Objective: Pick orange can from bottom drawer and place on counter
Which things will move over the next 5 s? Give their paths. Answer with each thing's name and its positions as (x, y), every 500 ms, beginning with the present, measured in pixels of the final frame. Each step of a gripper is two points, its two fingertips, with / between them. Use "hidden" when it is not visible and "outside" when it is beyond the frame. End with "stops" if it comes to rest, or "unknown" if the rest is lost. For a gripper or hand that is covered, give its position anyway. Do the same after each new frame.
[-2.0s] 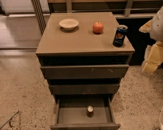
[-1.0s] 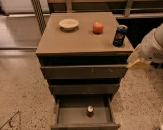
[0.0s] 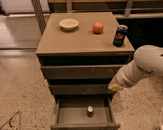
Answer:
robot gripper with yellow fingers: (109, 86)/(109, 88) (110, 92)/(110, 94) (108, 97)/(108, 99) (107, 102)/(107, 104) (106, 105)/(106, 107) (105, 107)/(105, 110) (102, 110)/(102, 112) (101, 109)/(101, 112) (100, 108)/(100, 113) (98, 106)/(98, 115) (97, 104)/(97, 117)

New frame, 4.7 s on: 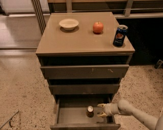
orange can: (90, 111) (90, 111) (90, 111) (90, 111) (90, 111) (90, 111) (90, 111) (90, 109) (89, 104) (89, 100) (89, 98)
robot gripper with yellow fingers: (98, 105)/(98, 116) (96, 104)/(96, 116) (93, 104)/(93, 116) (91, 103)/(91, 116) (89, 103)/(89, 117) (89, 105)/(89, 115) (89, 105)/(89, 114) (88, 103)/(88, 111) (87, 98)/(87, 107) (87, 93)/(86, 102) (87, 91)/(87, 100)

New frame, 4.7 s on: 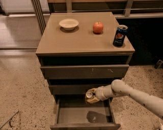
orange can: (89, 98) (89, 97) (87, 94) (84, 86) (82, 80) (83, 77) (84, 64) (84, 50) (84, 48) (86, 40) (87, 37)
robot gripper with yellow fingers: (88, 92)/(87, 101) (87, 91)/(87, 100) (85, 87)/(85, 97) (82, 78)/(81, 89) (80, 70)/(79, 83) (81, 68)/(79, 80) (82, 54)/(79, 65) (83, 39)/(79, 51) (84, 37)/(78, 49) (86, 30)/(81, 41) (87, 28)/(81, 37)

